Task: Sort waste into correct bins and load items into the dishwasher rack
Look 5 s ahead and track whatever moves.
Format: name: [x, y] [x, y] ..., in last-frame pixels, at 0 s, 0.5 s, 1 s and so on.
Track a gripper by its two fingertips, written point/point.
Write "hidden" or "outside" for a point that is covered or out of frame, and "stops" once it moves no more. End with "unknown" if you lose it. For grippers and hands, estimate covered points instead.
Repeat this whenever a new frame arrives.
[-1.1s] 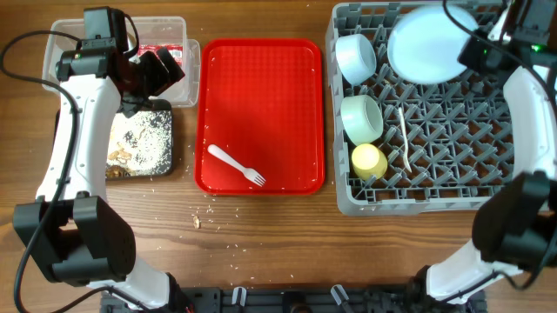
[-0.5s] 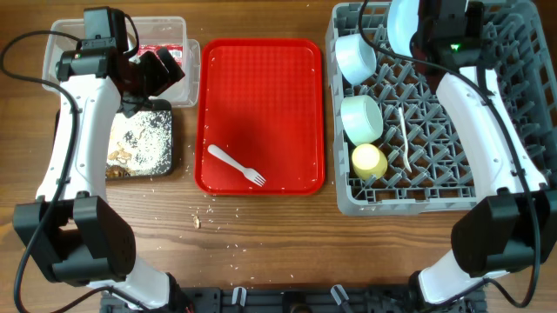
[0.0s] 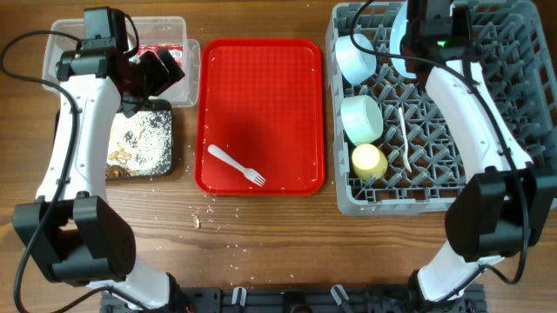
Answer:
light blue plate: [406, 38] [384, 38] [378, 38] stops
white plastic fork: [237, 165] [237, 165] [237, 165] [237, 165] [238, 161] [243, 155] [317, 70] [418, 144] [422, 139] stops
robot's right gripper: [462, 14]/[463, 14] [397, 28]/[444, 13] [296, 65]/[324, 46] [240, 172]/[247, 141] [263, 157]/[265, 149] [273, 153]/[273, 151] [398, 92]/[399, 92] [404, 145]/[430, 154] [379, 118]/[428, 124] [408, 67]/[466, 56] [391, 158]/[440, 150]

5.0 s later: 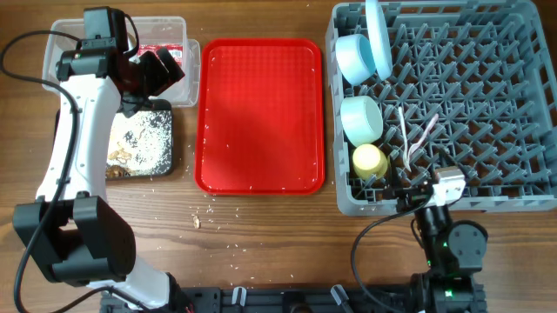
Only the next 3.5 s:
robot's left gripper: [146, 99]/[181, 74] [146, 99]/[181, 74] [141, 93]/[176, 68] [139, 155]/[180, 146] [136, 171]/[179, 164] [132, 170]/[175, 163] stops

